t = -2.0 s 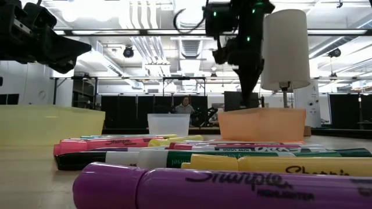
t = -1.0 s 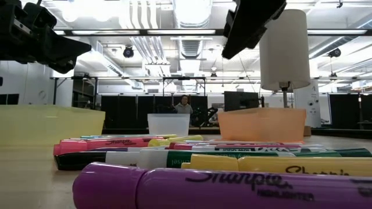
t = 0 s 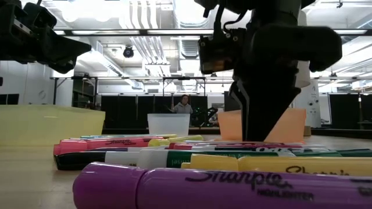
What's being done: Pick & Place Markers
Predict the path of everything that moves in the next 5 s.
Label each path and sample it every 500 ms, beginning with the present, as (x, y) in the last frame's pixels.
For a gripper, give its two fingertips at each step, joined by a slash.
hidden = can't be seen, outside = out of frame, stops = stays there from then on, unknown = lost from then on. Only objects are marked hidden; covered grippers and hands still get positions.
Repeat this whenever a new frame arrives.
white marker with dark blue cap: hidden hidden (242, 135) (236, 99) (239, 84) (248, 100) hidden hidden hidden hidden hidden
robot's right gripper: (250, 149)/(247, 149) (253, 156)/(251, 155) (239, 137)/(238, 137) (234, 95)/(233, 95) (234, 86)/(234, 86) (248, 109)/(249, 108) (258, 123)/(259, 123) (252, 120)/(255, 120) (250, 115)/(254, 114) (231, 84)/(230, 87) (229, 102)/(225, 105)

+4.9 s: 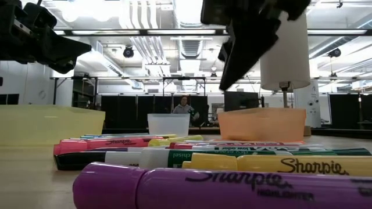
white marker with dark cap: hidden hidden hidden hidden hidden (241, 78) (248, 84) hidden hidden hidden hidden
purple Sharpie highlighter: (224, 189) (224, 189) (211, 193) (203, 195) stops
golden yellow Sharpie highlighter: (280, 167) (280, 167) (277, 175) (276, 179) stops
green dry erase marker: (239, 160) (239, 160) (242, 166) (242, 170) stops
robot's right gripper: (225, 88)/(222, 92) (235, 140)/(231, 140) (240, 161)/(236, 159) (238, 156)/(236, 155) (233, 114)/(232, 113) (229, 81)/(229, 80) (246, 98)/(247, 97) (256, 112)/(257, 110) (255, 120)/(256, 119) (258, 126)/(259, 124) (246, 112)/(249, 108)

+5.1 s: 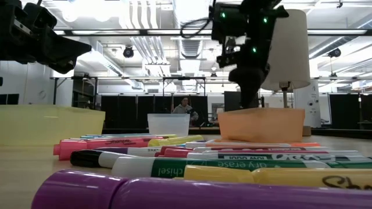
white marker with orange cap: (207, 142) (207, 142) (207, 142) (207, 142) (207, 128) (208, 105) (209, 82) (242, 80) (255, 106) hidden hidden
robot's right gripper: (243, 107)/(246, 104) (218, 74)/(214, 75) (198, 59)/(192, 61) (211, 119)/(204, 118) (219, 151)/(212, 148) (223, 146)/(221, 146) (214, 85)/(213, 85) (242, 84)/(243, 84) (256, 114)/(256, 113) (258, 124)/(259, 123) (253, 115)/(254, 113)

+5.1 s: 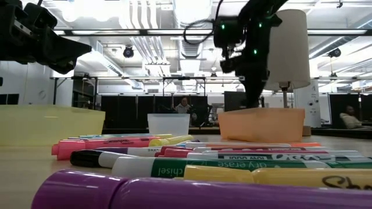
white marker with purple cap: (184, 143) (184, 143) (184, 143) (184, 143) (184, 143) (189, 137) (193, 130) (198, 123) (216, 101) (236, 94) (255, 105)
robot's right gripper: (249, 109)/(250, 108) (230, 87)/(224, 88) (191, 45)/(187, 47) (193, 75)/(185, 76) (197, 119)/(188, 116) (197, 145)/(187, 141) (203, 156)/(197, 154) (203, 125)/(201, 125) (213, 99)/(213, 99) (236, 92)/(237, 92) (260, 111)/(260, 110)

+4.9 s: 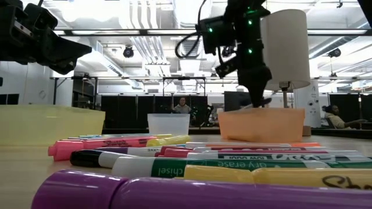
robot's left gripper: (88, 55)/(88, 55) (88, 55)/(88, 54) (88, 55)/(88, 55) (88, 55)/(88, 55) (88, 55)/(88, 55) (88, 55)/(88, 55) (88, 55)/(88, 54) (88, 55)/(88, 55) (88, 55)/(88, 55) (89, 53)/(89, 53) outside
robot's right gripper: (257, 108)/(257, 107) (263, 119)/(262, 118) (257, 118)/(256, 115) (240, 96)/(240, 94) (200, 42)/(197, 47) (182, 12)/(179, 19) (191, 57)/(187, 62) (202, 58)/(198, 65) outside outside outside

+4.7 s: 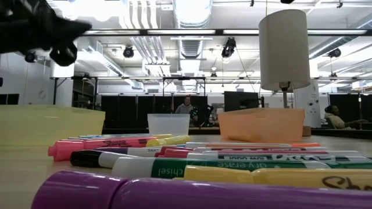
white marker with light blue cap: (167, 147) (167, 147) (167, 147) (167, 147) (167, 147) (167, 147) (174, 139) (191, 117) (210, 92) (232, 75) (245, 85)
robot's left gripper: (91, 31)/(91, 31) outside (168, 36)/(171, 21) (194, 76)/(201, 64) (201, 116)/(209, 112) (191, 139)/(200, 141) (192, 143)/(193, 144) (211, 123)/(212, 123) (230, 79)/(231, 79) (247, 63)/(248, 62) (251, 78)/(252, 78)
robot's right gripper: outside outside outside (286, 8)/(286, 8) (283, 7)/(283, 7) stops

